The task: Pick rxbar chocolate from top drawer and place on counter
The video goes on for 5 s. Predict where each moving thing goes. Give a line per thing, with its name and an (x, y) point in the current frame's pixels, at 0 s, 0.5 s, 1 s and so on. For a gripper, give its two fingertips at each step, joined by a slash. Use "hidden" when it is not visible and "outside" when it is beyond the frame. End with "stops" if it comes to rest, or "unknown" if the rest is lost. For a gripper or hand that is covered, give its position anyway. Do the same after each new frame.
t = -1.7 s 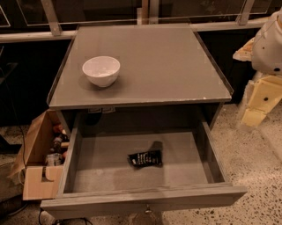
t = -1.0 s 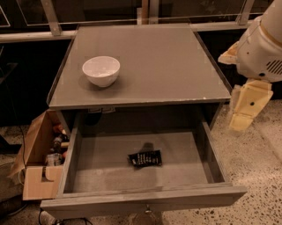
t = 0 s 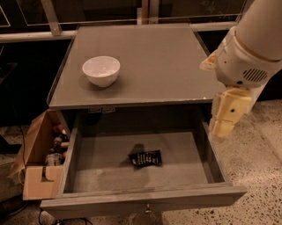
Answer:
robot gripper with yellow fingers: (217, 140)/(200, 67) (197, 146)/(184, 81) (184, 152)/(174, 91) (176, 158)/(167, 99) (168, 164)/(161, 107) (164, 167)/(157, 111) (160, 170)/(154, 116) (156, 172)/(150, 120) (153, 173)/(148, 122) (150, 174)/(145, 125) (147, 174)/(143, 127)

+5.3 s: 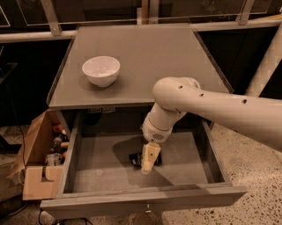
black rxbar chocolate bar: (145, 159) (145, 159) (145, 159) (145, 159) (145, 159) (145, 159) (146, 158) (146, 158) (146, 157) (147, 158) (152, 158)
robot gripper with yellow fingers: (145, 173)/(141, 128) (143, 178)/(141, 133) (144, 181)/(143, 136) (148, 182)/(147, 139) (149, 184)/(148, 141) (147, 175)/(148, 150) (148, 163)/(149, 156) (148, 163)/(149, 156) (148, 163)/(149, 156) (149, 163)/(149, 155) (154, 162)/(154, 153)

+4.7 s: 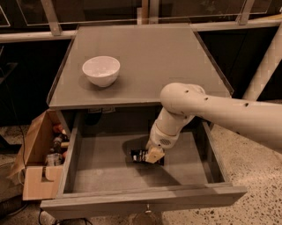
black rxbar chocolate bar: (148, 157) (154, 158) (160, 149) (164, 137) (169, 124) (168, 111) (167, 98) (164, 80) (166, 73) (177, 73) (180, 73)
robot gripper with yellow fingers: (149, 162)/(149, 154) (157, 162)/(156, 153) (163, 154)/(161, 144) (168, 142)/(166, 131) (173, 131)/(171, 118) (171, 117)/(170, 105) (170, 103)/(169, 91) (166, 84)/(166, 75) (167, 76)/(167, 68) (178, 78)/(178, 69) (180, 78)/(181, 69)

